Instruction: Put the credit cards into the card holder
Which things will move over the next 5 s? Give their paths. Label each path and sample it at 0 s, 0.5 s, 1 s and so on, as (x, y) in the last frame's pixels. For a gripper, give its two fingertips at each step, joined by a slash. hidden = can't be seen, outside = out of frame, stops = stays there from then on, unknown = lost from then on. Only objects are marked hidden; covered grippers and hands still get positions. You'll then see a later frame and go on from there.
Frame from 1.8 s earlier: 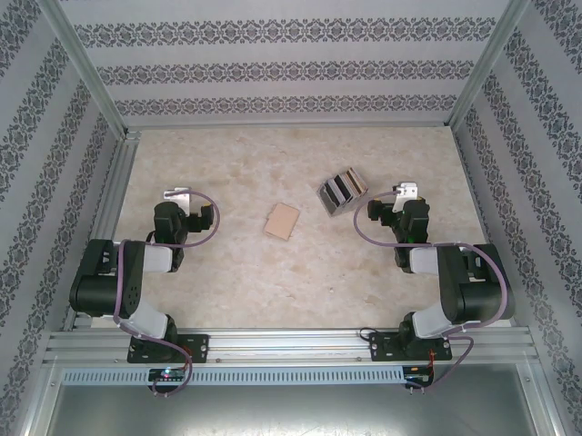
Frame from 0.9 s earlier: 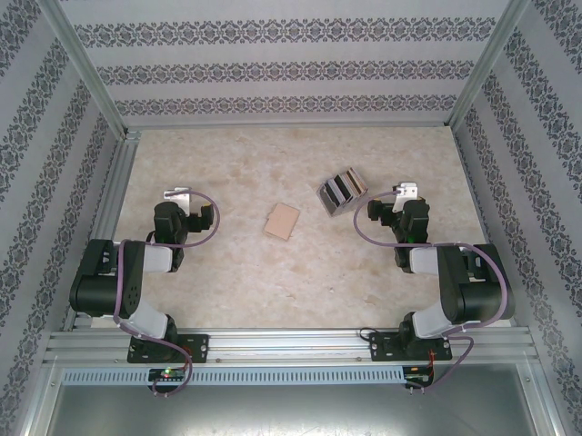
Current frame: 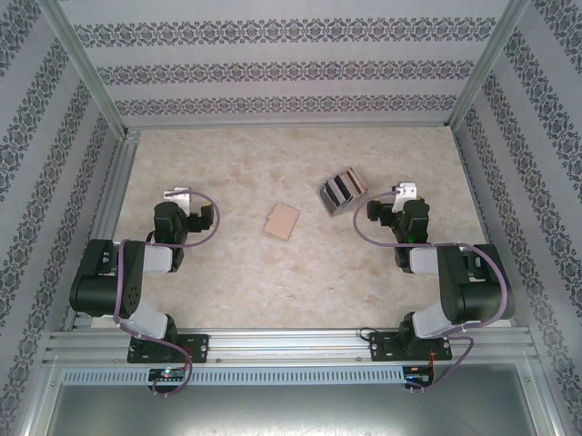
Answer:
robot's left gripper: (176, 203)/(206, 205) (171, 190)/(203, 190) (175, 196)/(205, 193) (190, 199)/(218, 195) (206, 197)/(233, 194) (207, 200)/(234, 196) (206, 200)/(232, 195) (205, 200)/(232, 195) (201, 201)/(228, 193) (213, 203)/(236, 194) (215, 214)/(237, 205)
robot's right gripper: (375, 197)/(406, 197) (376, 191)/(408, 191) (359, 178)/(385, 183) (294, 207)/(320, 202) (272, 215)/(294, 209) (264, 217)/(281, 210) (275, 222)/(281, 219) (280, 221)/(280, 221) (274, 213)/(275, 213) (258, 211)/(258, 211) (268, 213)/(274, 213)

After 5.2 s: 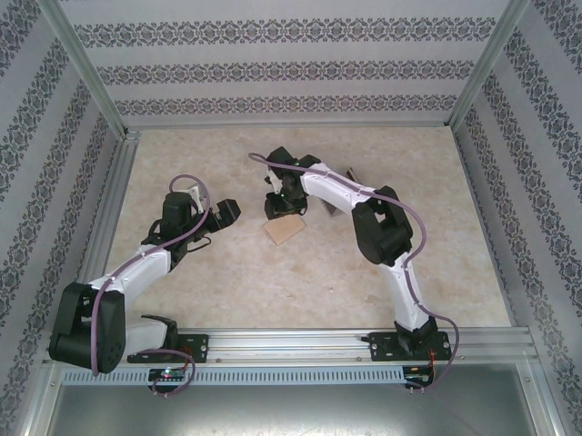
tan leather card holder: (285, 227) (283, 227) (287, 227) (295, 197) (296, 181) (295, 169) (290, 163) (287, 168) (286, 170) (286, 169) (288, 182)
robot's left gripper: (215, 216)/(238, 207) (216, 218)/(238, 209) (220, 216)/(241, 207) (245, 210)/(259, 200) (271, 198)/(278, 185) (280, 187)/(281, 170) (282, 181)/(281, 163) (281, 179)/(282, 175) (265, 183)/(275, 177) (258, 201)/(272, 194) (250, 206)/(264, 199)
robot's right gripper: (272, 217)/(282, 215) (274, 221)/(282, 218) (282, 218)/(283, 217) (294, 186)/(294, 186) (299, 175)/(299, 175) (299, 158)/(300, 158) (293, 158)/(294, 158) (292, 167)/(292, 167) (297, 174)/(304, 176) (287, 160)/(299, 161) (281, 162)/(293, 164)

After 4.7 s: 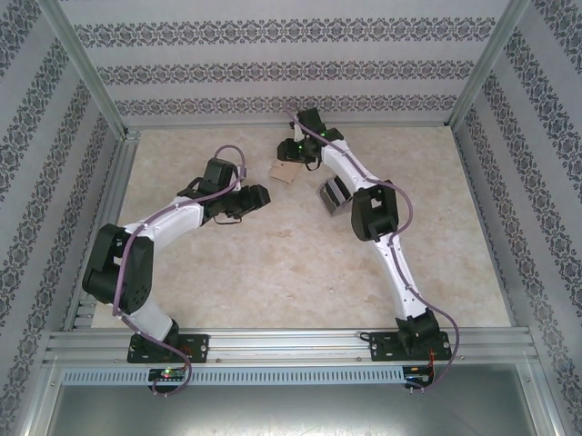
tan leather card holder: (286, 168) (289, 192) (292, 215) (296, 232) (294, 233) (289, 241) (283, 242) (276, 244) (276, 243) stops
robot's left gripper: (255, 207)/(269, 200) (249, 208)/(263, 201) (252, 213)/(265, 206) (261, 225)/(272, 220) (289, 248)/(299, 244) (278, 226)/(289, 221) (271, 206)/(282, 201) (245, 247)/(256, 242) (259, 235)/(268, 230) (262, 220)/(270, 215) (243, 224)/(252, 219)
robot's right gripper: (282, 155)/(294, 157) (281, 173)/(293, 174) (288, 209)/(301, 211) (300, 207)/(311, 209) (305, 220)/(313, 222) (290, 251)/(298, 251) (290, 232)/(298, 233) (278, 224)/(286, 225) (280, 235)/(288, 236) (290, 233)/(299, 230) (281, 236)/(289, 229)

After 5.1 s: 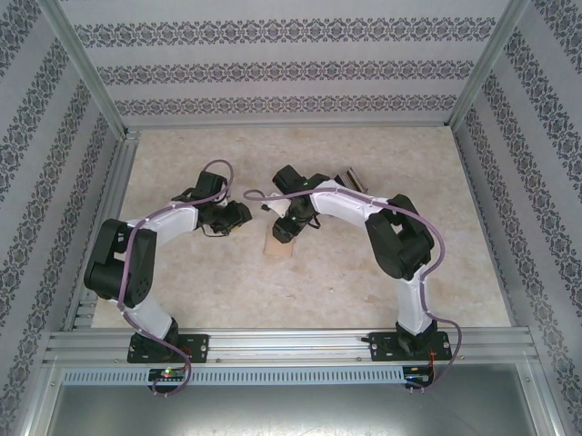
tan leather card holder: (279, 240) (279, 240) (279, 240) (283, 234) (287, 229) (287, 229) (288, 229) (292, 232) (295, 233) stops
robot's left gripper: (240, 224)/(249, 219) (237, 227)/(246, 222) (237, 226)/(247, 220) (241, 224)/(250, 218) (252, 218)/(263, 211) (266, 217)/(276, 210) (267, 220)/(278, 213) (271, 219)/(280, 213) (269, 222)/(279, 216) (268, 230)/(280, 223) (274, 228)/(278, 225)
robot's right gripper: (281, 238)/(288, 229) (281, 244)/(289, 232) (284, 239)/(287, 234) (287, 230)/(291, 227) (287, 208)/(290, 207) (287, 205)/(290, 204) (288, 205)/(291, 204) (289, 203)/(292, 203) (314, 211)/(317, 211) (324, 232)/(327, 232) (324, 233)/(328, 234)

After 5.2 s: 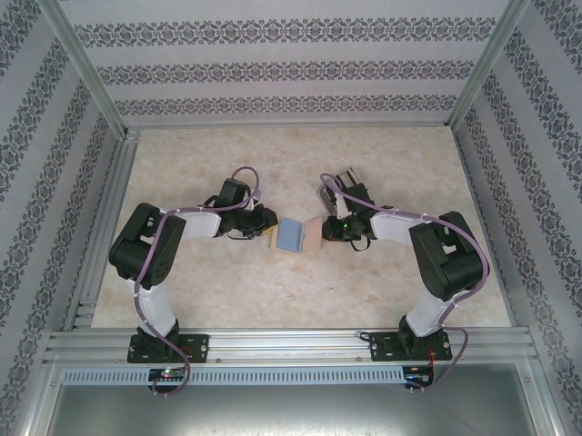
tan leather card holder: (297, 234) (296, 231) (294, 233) (292, 236) (290, 239) (287, 238) stops
robot's left gripper: (276, 226)/(279, 223) (280, 219)/(280, 218) (267, 203)/(267, 203) (268, 220)/(268, 219) (264, 227)/(264, 226) (252, 233)/(253, 233) (258, 245)/(259, 244) (268, 262)/(278, 257) (244, 228)/(256, 222) (278, 209)/(283, 206) (274, 238)/(276, 237)
robot's right gripper: (324, 233)/(328, 234) (320, 233)/(328, 234) (322, 222)/(331, 223) (311, 220)/(320, 221) (315, 206)/(324, 208) (281, 244)/(288, 245) (281, 226)/(289, 228) (286, 221)/(294, 222) (291, 214)/(299, 215) (301, 240)/(309, 241) (301, 227)/(309, 229)

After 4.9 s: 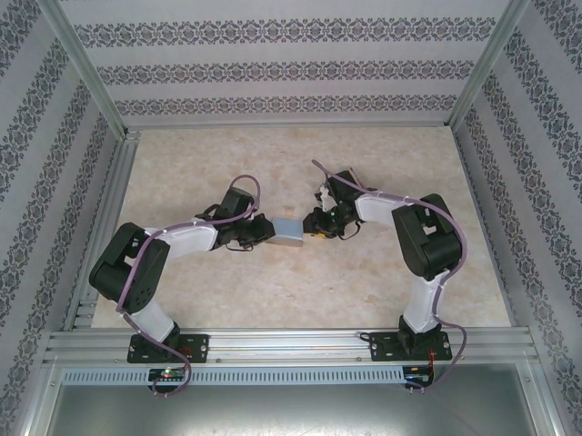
robot's left gripper: (272, 235)/(275, 234) (285, 245)/(289, 243) (288, 242)/(293, 240) stops
robot's right gripper: (304, 232)/(312, 235) (284, 216)/(291, 218) (309, 190)/(318, 192) (356, 177)/(368, 181) (350, 177)/(362, 181) (349, 178)/(360, 181) (346, 178)/(357, 182) (347, 177)/(358, 180) (349, 175)/(358, 178) (354, 176)/(359, 178) (356, 177)/(358, 178)

